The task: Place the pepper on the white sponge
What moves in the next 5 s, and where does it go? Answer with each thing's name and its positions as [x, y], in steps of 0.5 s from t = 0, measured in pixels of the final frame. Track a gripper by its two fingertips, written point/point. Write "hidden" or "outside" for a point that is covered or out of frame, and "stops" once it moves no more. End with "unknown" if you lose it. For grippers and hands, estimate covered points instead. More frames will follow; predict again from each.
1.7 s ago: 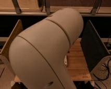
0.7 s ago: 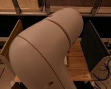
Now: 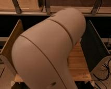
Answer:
robot's right gripper: [40, 63]/[48, 54] [50, 57]/[59, 49] [52, 56]/[60, 48] [58, 53]/[66, 46] [63, 52]/[71, 46] [61, 53]/[69, 47] [67, 51]/[75, 45] [70, 50]/[77, 44] [69, 50]/[76, 44] [67, 50]/[73, 44] [64, 51]/[70, 45]

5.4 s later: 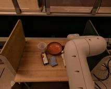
small red pepper: [67, 50] hidden hidden hidden hidden hidden hidden [59, 53] [56, 55] [53, 58] [53, 59]
robot's right gripper: [64, 51]/[69, 46] [66, 49]/[67, 48] [70, 46]/[71, 46] [73, 43]/[74, 43] [68, 45]/[69, 45] [68, 45]/[68, 45] [64, 50]/[65, 49] [62, 53]/[62, 52] [54, 58]/[54, 57] [52, 60]/[53, 58] [50, 64]/[54, 57]

